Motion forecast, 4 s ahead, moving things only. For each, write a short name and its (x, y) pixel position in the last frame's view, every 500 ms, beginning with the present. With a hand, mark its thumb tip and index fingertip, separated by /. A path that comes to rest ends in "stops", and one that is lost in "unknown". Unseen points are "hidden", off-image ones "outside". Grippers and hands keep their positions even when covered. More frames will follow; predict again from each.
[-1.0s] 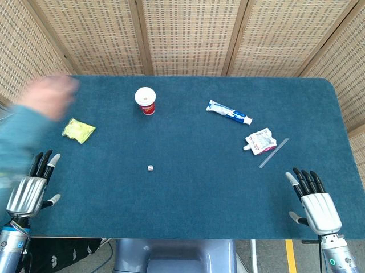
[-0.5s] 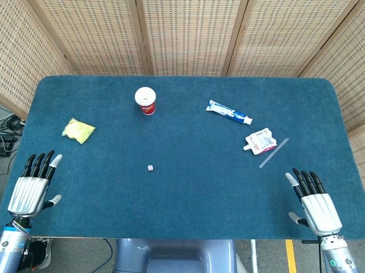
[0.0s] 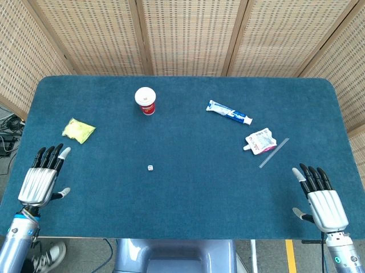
small white die: (151, 168) (151, 168) (151, 168) (151, 168) (151, 168) (151, 168) (151, 164) (153, 155) (162, 154)
left robot hand: (69, 189)/(70, 148) (103, 165)/(107, 138) (134, 164)/(138, 150) (147, 171)/(150, 158) (149, 173)/(153, 162) (150, 172)/(153, 164) (152, 168)/(154, 162) (153, 158)/(156, 152) (155, 153)/(163, 132)
right robot hand: (293, 209)/(293, 168) (296, 206)/(297, 166) (298, 206)/(302, 165) (299, 206)/(303, 164) stops

